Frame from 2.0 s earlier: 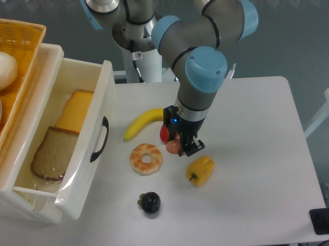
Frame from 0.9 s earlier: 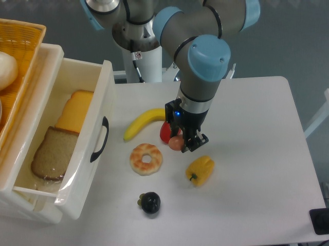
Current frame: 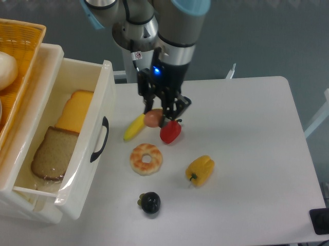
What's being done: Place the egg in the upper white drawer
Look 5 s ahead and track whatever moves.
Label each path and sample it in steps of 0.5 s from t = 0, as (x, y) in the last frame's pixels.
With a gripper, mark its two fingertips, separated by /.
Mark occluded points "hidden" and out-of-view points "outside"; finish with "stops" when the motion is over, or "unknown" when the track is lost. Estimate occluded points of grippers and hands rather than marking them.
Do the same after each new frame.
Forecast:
brown egg: (153, 118) (114, 106) (85, 102) (74, 104) (66, 107) (61, 112) (59, 116) (59, 118) (58, 119) stops
gripper: (158, 121)/(154, 118) (116, 109)/(113, 105) (86, 105)/(83, 101) (75, 106)/(73, 102) (71, 111)/(69, 107) (65, 118)/(63, 112) (64, 120)/(62, 114) (64, 124)/(61, 116) (63, 125)/(60, 115) (61, 126)/(59, 117) (60, 126)/(59, 117)

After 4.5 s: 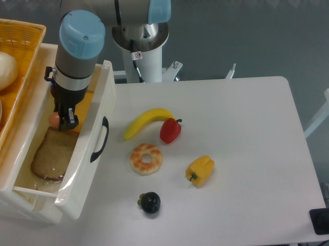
gripper: (61, 126)/(59, 117) (60, 126)/(59, 117) (61, 128)/(60, 118) (62, 129)/(60, 118) (61, 129)/(60, 117) (62, 130)/(60, 117) stops

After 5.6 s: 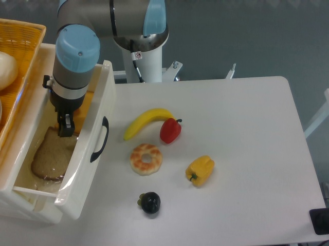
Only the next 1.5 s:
gripper: (62, 135)/(60, 111) (62, 135)/(59, 108) (70, 132)/(65, 104) (91, 124)/(81, 97)

